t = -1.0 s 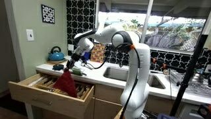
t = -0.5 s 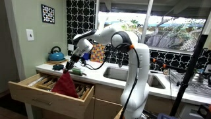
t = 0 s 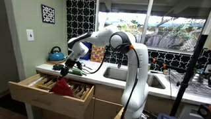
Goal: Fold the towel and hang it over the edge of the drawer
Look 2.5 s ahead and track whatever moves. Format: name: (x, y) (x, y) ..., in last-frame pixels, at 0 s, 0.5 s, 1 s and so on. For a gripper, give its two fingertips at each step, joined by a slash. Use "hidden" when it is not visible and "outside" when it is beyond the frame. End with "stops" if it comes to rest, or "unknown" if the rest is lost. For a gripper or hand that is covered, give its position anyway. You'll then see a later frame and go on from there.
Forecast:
red towel: (62, 89) (63, 93) (64, 98) (66, 103) stops
gripper: (60, 80)/(60, 80) (58, 91)/(57, 91) (59, 98)/(58, 98) (61, 97)/(60, 96) (66, 85)/(65, 85) (74, 70)/(73, 71)

